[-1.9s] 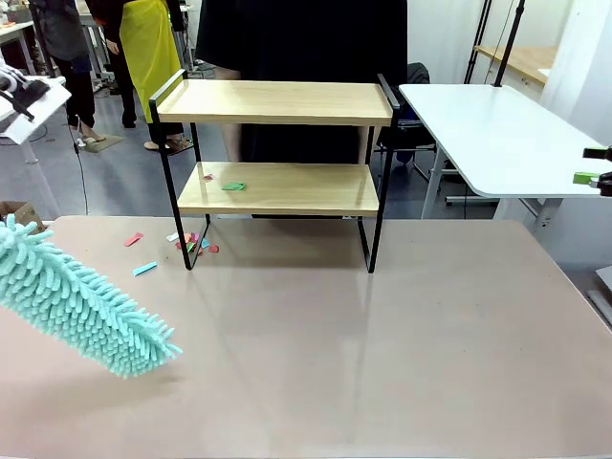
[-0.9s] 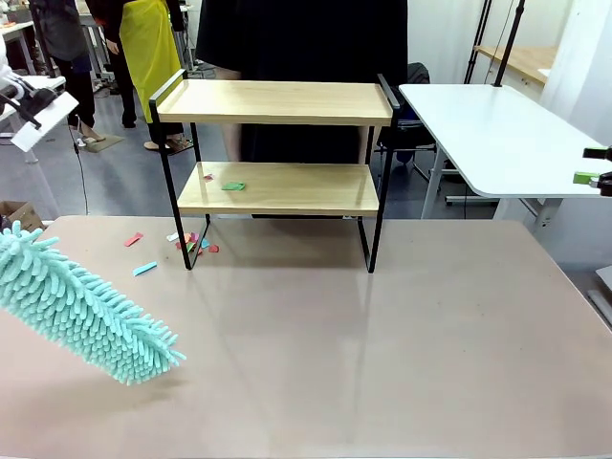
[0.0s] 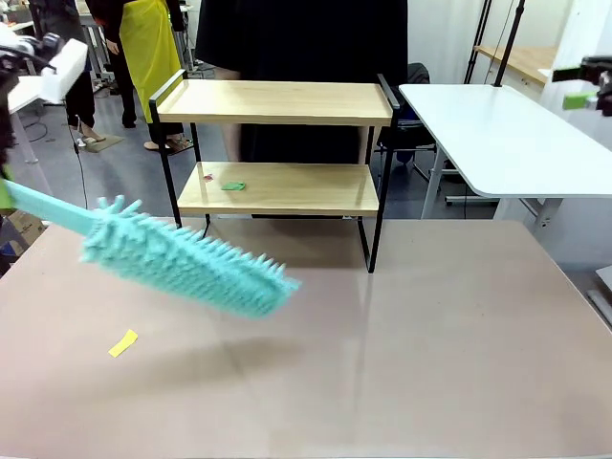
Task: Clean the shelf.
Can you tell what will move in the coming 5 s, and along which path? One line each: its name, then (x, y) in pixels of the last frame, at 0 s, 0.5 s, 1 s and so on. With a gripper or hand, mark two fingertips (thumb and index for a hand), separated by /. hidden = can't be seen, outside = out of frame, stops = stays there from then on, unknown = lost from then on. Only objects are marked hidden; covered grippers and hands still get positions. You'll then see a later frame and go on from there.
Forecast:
turquoise microfiber duster: (153, 248) (246, 238) (299, 222) (303, 225) (302, 226) (302, 226) (302, 226) (302, 226) (302, 227) stops
robot's left gripper: outside/(2, 196) (132, 240)/(133, 233) (185, 235)/(186, 228) (183, 242)/(185, 236) stops
robot's right gripper: (555, 79)/(565, 102) (547, 54)/(585, 63) (474, 106)/(505, 107) (463, 123)/(492, 126) (455, 130)/(481, 136) (421, 147)/(433, 167) (409, 161)/(422, 187) (393, 188)/(406, 212) (386, 208)/(402, 233) (383, 214)/(394, 232) (381, 228)/(390, 243)

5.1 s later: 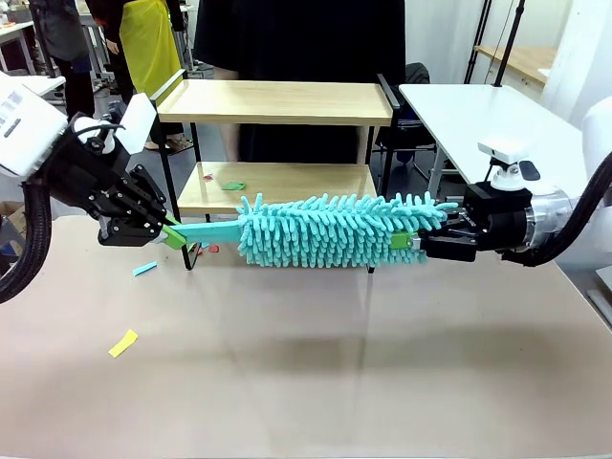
turquoise microfiber duster: (302, 231) (302, 229) (301, 230) (301, 230) (301, 230) (347, 138) (392, 45) (513, 7) (559, 27) (547, 98) (525, 140)
robot's left gripper: (183, 243)/(184, 236) (182, 243)/(184, 236) (172, 251)/(181, 219) (125, 214)/(138, 178) outside/(2, 151) outside stops
robot's right gripper: (381, 229)/(388, 241) (382, 230)/(385, 235) (382, 230)/(385, 235) (382, 231)/(385, 236) (382, 231)/(385, 236) (383, 228)/(386, 233) (458, 94)/(460, 98) outside outside/(609, 52) (579, 113)/(573, 112) (543, 158)/(537, 158)

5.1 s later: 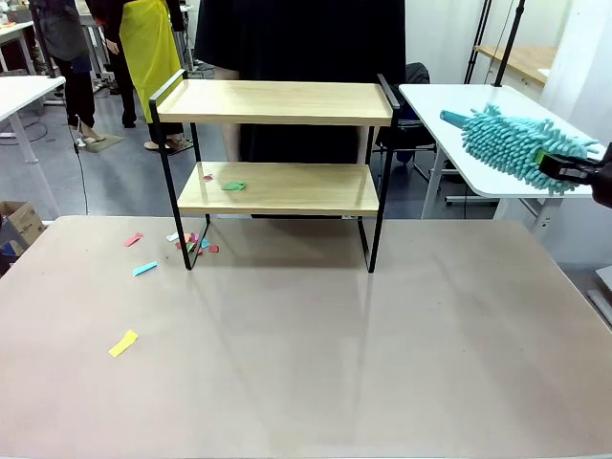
turquoise microfiber duster: (520, 146) (520, 146) (520, 146) (518, 146) (518, 146) (519, 146) (518, 146) (508, 144) (493, 145) (502, 149) (478, 163)
human hand: outside outside (417, 204)/(403, 220) (474, 133)/(453, 162) (475, 112)/(456, 139) (476, 112)/(456, 138) (476, 111)/(454, 137) (469, 111)/(447, 137) (455, 112)/(433, 136) (463, 114)/(440, 140) (442, 141)/(424, 161)
robot's right gripper: (544, 158)/(537, 158) (544, 158)/(537, 157) (544, 158)/(537, 157) (543, 158)/(537, 157) (543, 158)/(537, 158) (556, 161)/(529, 157) (574, 152)/(539, 146) outside outside outside outside

